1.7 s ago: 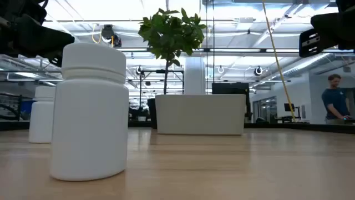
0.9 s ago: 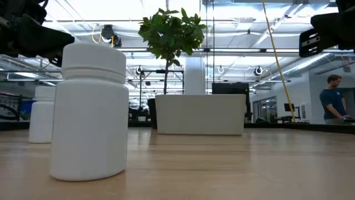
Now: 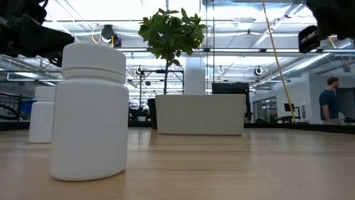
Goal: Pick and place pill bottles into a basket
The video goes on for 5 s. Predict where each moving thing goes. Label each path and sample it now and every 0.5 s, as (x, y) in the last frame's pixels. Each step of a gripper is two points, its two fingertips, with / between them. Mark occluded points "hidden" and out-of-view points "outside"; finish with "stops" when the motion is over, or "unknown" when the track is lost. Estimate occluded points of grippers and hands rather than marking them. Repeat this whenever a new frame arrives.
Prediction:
robot's right gripper: (311, 8)/(311, 8) (339, 3)/(328, 12) outside outside outside outside outside outside/(347, 95) (267, 57)/(263, 59) (228, 55)/(227, 57) (212, 79)/(213, 80)

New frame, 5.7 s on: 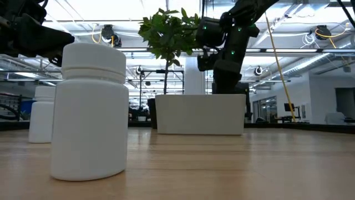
white pill bottle: (90, 112) (90, 112) (90, 112) (90, 112) (90, 112) (90, 112) (87, 111) (81, 109) (76, 111) stops
robot's right gripper: (218, 108)/(219, 109) (217, 111)/(217, 111) (212, 79)/(211, 82) (210, 4)/(190, 21) (166, 15)/(146, 35) (133, 15)/(113, 48) (94, 23)/(80, 61) (98, 16)/(82, 53) outside/(72, 30) outside/(60, 45) (59, 34)/(49, 76)

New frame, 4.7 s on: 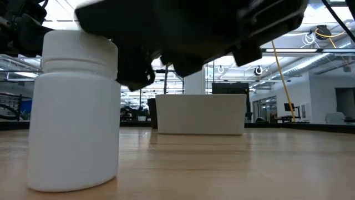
white pill bottle: (75, 112) (74, 112) (74, 108) (107, 80) (140, 51) (168, 65) hidden hidden hidden hidden hidden
robot's right gripper: (58, 17)/(47, 64) (62, 35)/(51, 76) (64, 50)/(55, 73) (76, 43)/(69, 63) (128, 19)/(126, 28) (174, 58)/(176, 61) (175, 91)/(177, 93) (175, 106)/(179, 107) (175, 106)/(179, 108) (170, 75)/(174, 79) (217, 1)/(209, 18)

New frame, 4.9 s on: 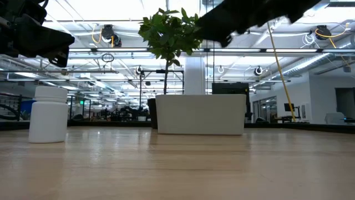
robot's left gripper: (73, 39)/(70, 38) (73, 39)/(70, 38) (73, 39)/(70, 38) (73, 39)/(70, 38) (73, 39)/(70, 38) (73, 39)/(70, 38) (73, 39)/(70, 38) (73, 39)/(70, 38) (73, 39)/(70, 38) (80, 24)/(78, 21) (89, 43)/(88, 40)
robot's right gripper: (199, 19)/(195, 32) outside outside outside outside outside outside outside outside (338, 144)/(315, 142) (275, 111)/(261, 110)

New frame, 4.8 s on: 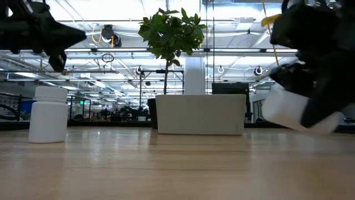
white pill bottle: (301, 111) (268, 93) (234, 75) (207, 61) (205, 60) (203, 60) (202, 62) (193, 27) hidden hidden hidden
robot's left gripper: (86, 37)/(85, 34) (95, 52)/(94, 48) (134, 55)/(134, 28) (180, 59)/(190, 28) (194, 67)/(206, 38) (197, 62)/(203, 48) (194, 66)/(199, 51) (185, 30)/(189, 12) (194, 5)/outside outside outside
robot's right gripper: (297, 126)/(280, 124) (232, 79)/(224, 79) (203, 70)/(201, 67) (202, 71)/(200, 66) (197, 65)/(195, 61) (199, 65)/(197, 61) (221, 74)/(214, 69) (246, 50)/(236, 58) outside/(229, 16) outside/(222, 6) outside

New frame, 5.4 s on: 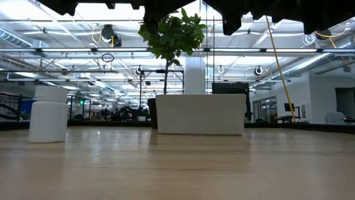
white pill bottle: hidden (210, 1) (209, 30) (208, 68) (213, 84) (219, 96) hidden hidden hidden hidden hidden
robot's left gripper: outside outside (169, 9)/outside (164, 17)/(163, 2) (163, 16)/(161, 2) (162, 13)/outside (161, 12)/outside (161, 12)/outside (161, 21)/(159, 6) (160, 23)/(157, 8) (159, 25)/(156, 11)
robot's right gripper: outside outside (211, 19)/(208, 28) (209, 65)/(210, 69) (220, 89)/(219, 93) (228, 100)/(225, 104) (228, 112)/(223, 116) (235, 113)/(229, 116) (228, 89)/(222, 92) (221, 103)/(215, 105) (216, 110)/(209, 112)

